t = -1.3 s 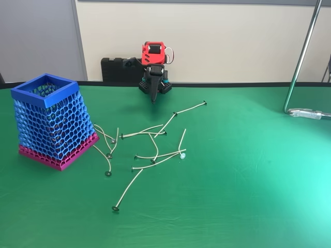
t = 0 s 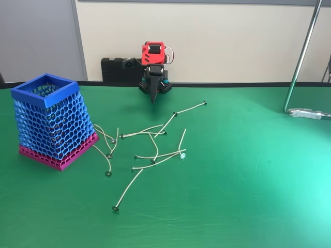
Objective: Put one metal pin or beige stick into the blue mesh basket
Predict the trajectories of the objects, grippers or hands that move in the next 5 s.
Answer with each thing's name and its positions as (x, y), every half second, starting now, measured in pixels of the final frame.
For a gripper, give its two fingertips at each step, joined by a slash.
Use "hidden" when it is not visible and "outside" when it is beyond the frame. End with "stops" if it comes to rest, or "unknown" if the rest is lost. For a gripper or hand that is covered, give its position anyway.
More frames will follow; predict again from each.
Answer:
black robot gripper: (153, 101)/(154, 102) (152, 97)/(153, 98) (152, 93)/(152, 94) (151, 89)/(152, 90) (153, 88)/(153, 89) (156, 89)/(157, 90) (162, 97)/(163, 98) (170, 111)/(172, 111) (178, 124)/(180, 124) (181, 133)/(185, 133) (181, 140)/(186, 140)

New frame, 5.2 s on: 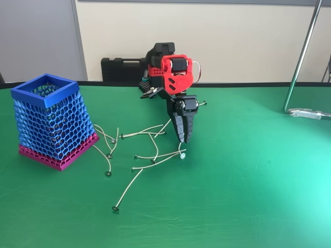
black robot gripper: (182, 143)/(187, 143) (182, 146)/(187, 147) (182, 150)/(188, 151) (183, 154)/(188, 154) (182, 154)/(188, 155) (180, 155)/(184, 156) stops

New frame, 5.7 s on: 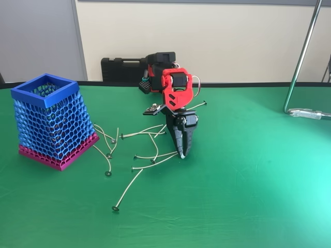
beige wick with shiny metal base: (182, 144) (182, 144) (182, 144) (182, 144) (182, 143) (182, 143) (182, 138) (180, 116) (165, 88) (133, 64) (96, 41)
beige wick with dark metal base: (159, 156) (159, 156) (159, 156) (159, 156) (159, 156) (159, 156) (159, 154) (159, 149) stops
black robot gripper: (180, 156)/(185, 157) (180, 156)/(185, 157) (180, 156)/(184, 157) (180, 155)/(184, 157) (180, 155)/(183, 156) (180, 154)/(182, 154) (180, 150)/(182, 150) (178, 124)/(180, 123) (162, 92)/(164, 92) (128, 63)/(129, 63) (91, 35)/(90, 34)

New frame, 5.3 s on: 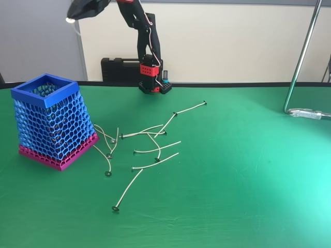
beige wick with shiny metal base: (74, 27) (61, 52) (54, 63) (53, 73) hidden hidden hidden hidden hidden hidden hidden
black robot gripper: (68, 19)/(67, 17) (46, 37)/(44, 35) (35, 48)/(34, 46) (30, 60)/(28, 55) (41, 57)/(38, 50) (75, 52)/(74, 51) (130, 55)/(131, 56) (149, 71)/(149, 72) (152, 81)/(152, 82) (154, 92)/(155, 93) (156, 99)/(156, 100)

